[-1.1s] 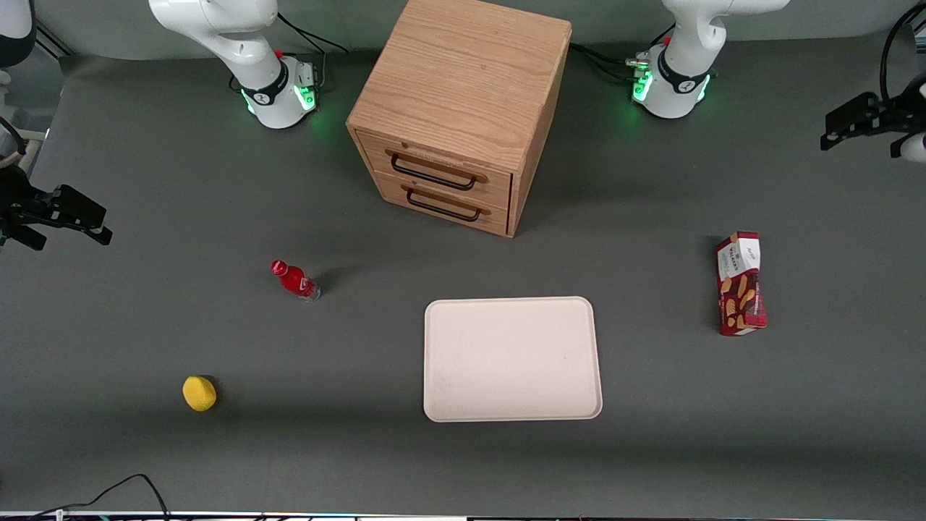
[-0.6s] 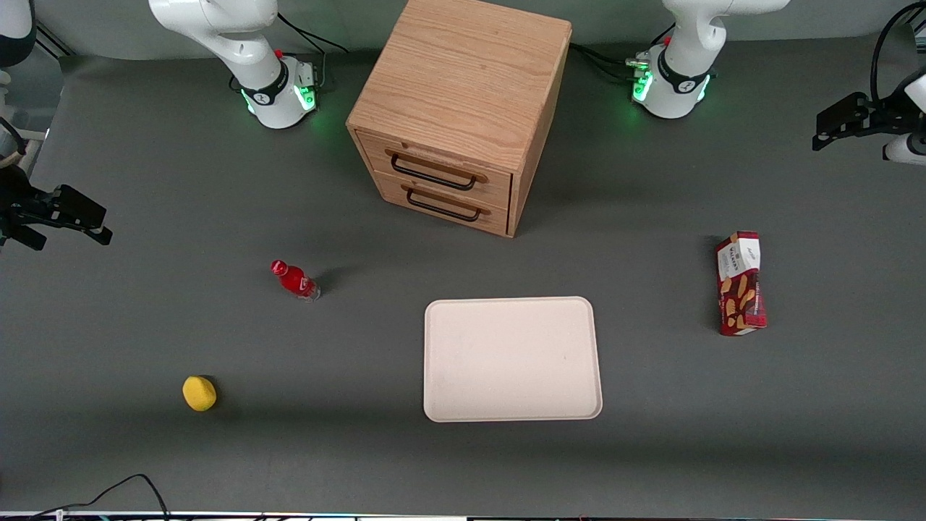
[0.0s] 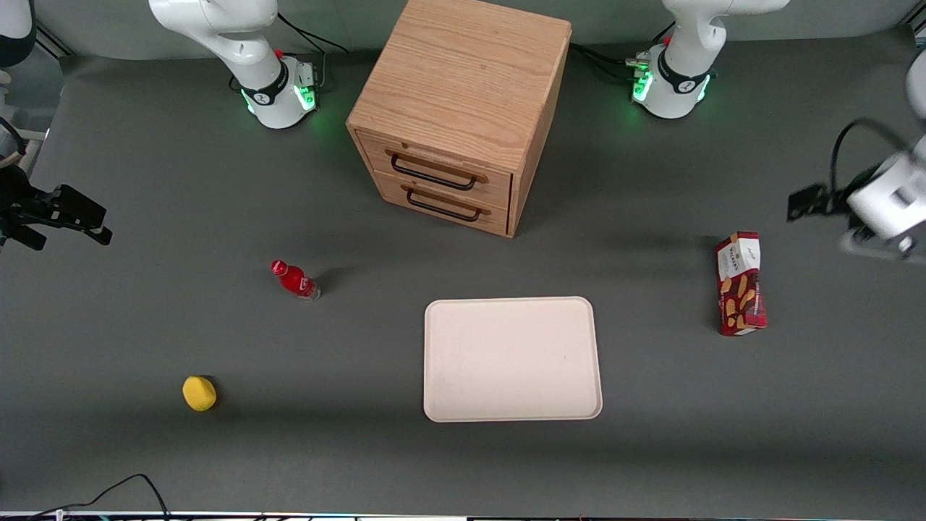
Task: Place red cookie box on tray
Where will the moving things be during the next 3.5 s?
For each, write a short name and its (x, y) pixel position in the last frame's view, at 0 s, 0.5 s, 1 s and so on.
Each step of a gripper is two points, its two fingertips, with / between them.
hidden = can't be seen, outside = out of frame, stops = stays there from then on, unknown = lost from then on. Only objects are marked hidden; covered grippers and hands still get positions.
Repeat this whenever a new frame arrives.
red cookie box: (741, 284) (741, 284) (743, 284) (755, 275) (749, 255) (614, 299) (584, 343) (582, 347)
right gripper: (789, 217)/(791, 198) (754, 251)/(762, 240) (729, 276)/(741, 270) (741, 267)/(753, 261) (737, 252)/(750, 244) (601, 297)/(613, 290) (573, 340)/(589, 334) (613, 317)/(623, 306)

